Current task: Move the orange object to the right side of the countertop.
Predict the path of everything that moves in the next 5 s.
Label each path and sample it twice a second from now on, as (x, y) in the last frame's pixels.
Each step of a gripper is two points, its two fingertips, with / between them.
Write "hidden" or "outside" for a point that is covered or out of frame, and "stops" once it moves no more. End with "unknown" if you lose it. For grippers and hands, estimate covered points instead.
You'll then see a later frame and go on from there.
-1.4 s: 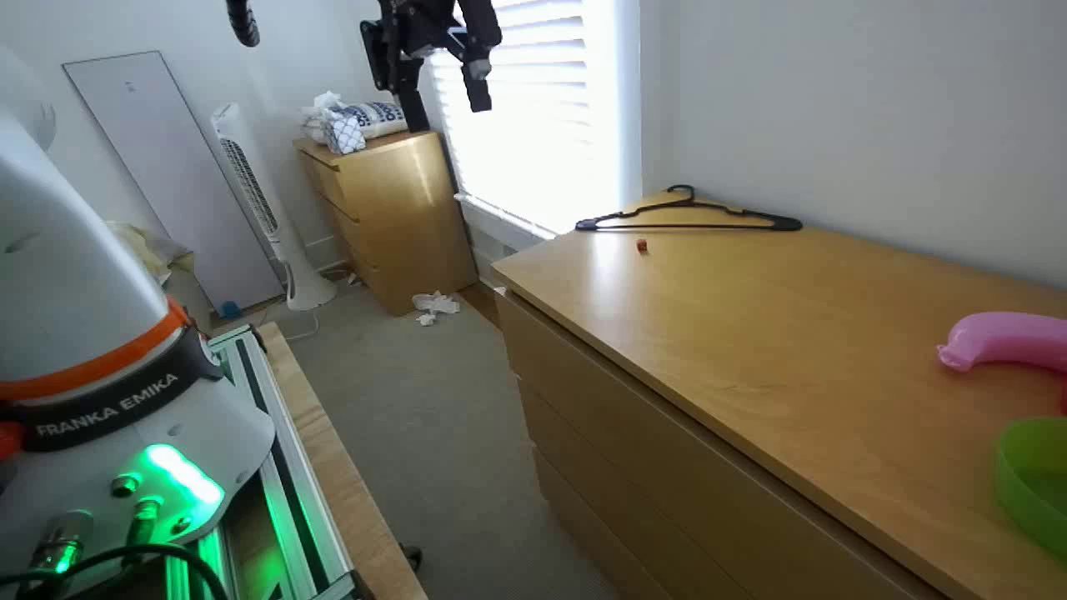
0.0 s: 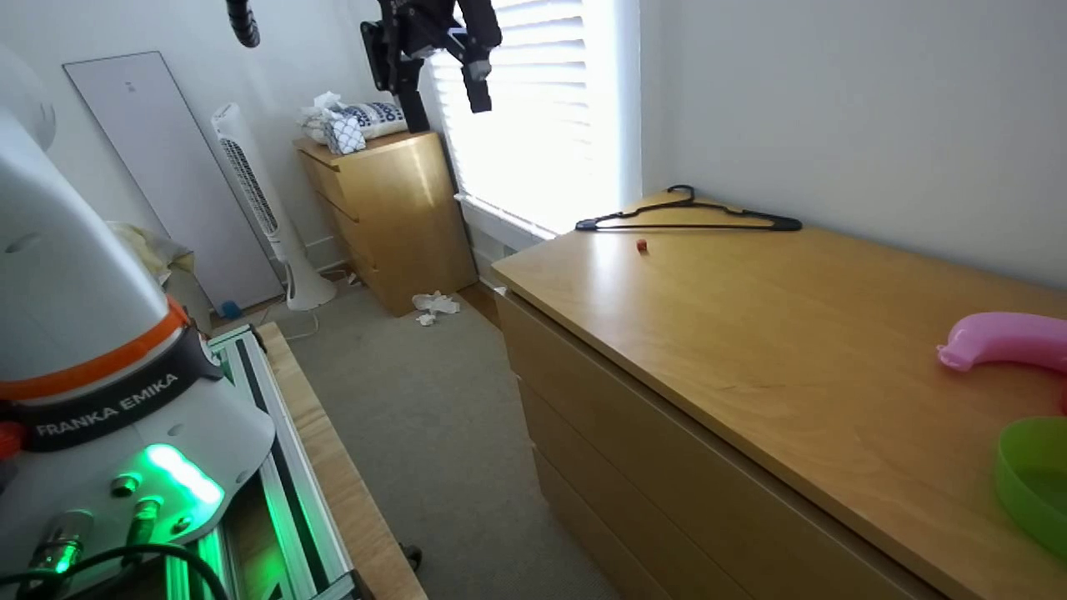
small orange cube: (642, 245) (642, 245) (642, 245) (642, 245) (642, 245) (642, 245) (642, 245) (642, 245) (638, 244) (646, 241) (680, 227)
black robot gripper: (420, 130)/(480, 110) (475, 137)/(530, 129) (529, 156)/(581, 157) (570, 190)/(619, 196) (590, 210)/(636, 218) (599, 216)/(643, 223) (608, 225)/(650, 233) (615, 240)/(653, 248) (628, 246)/(645, 249) (641, 244)/(650, 246) (675, 231)/(683, 232)

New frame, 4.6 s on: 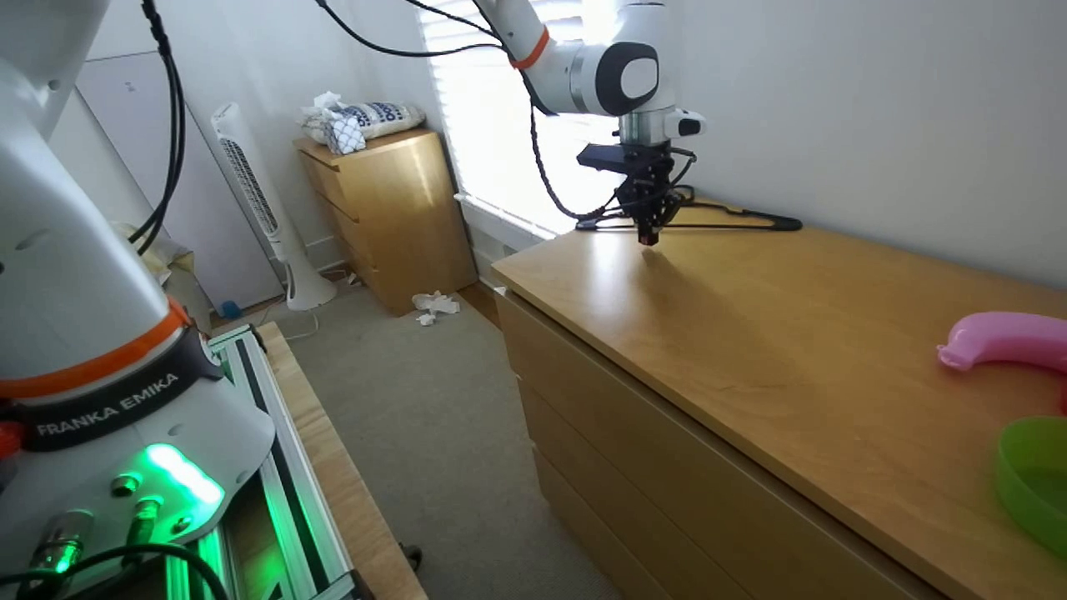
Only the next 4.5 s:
small orange cube: (649, 240) (685, 225) hidden hidden hidden hidden hidden (904, 335) (924, 328) (924, 328)
black robot gripper: (644, 243)/(652, 245) (682, 230)/(691, 231) (718, 249)/(726, 251) (775, 263)/(780, 266) (795, 258)/(800, 260) (828, 284)/(833, 287) (882, 287)/(887, 289) (888, 271)/(882, 291) (864, 244)/(868, 268) (860, 207)/(875, 225)

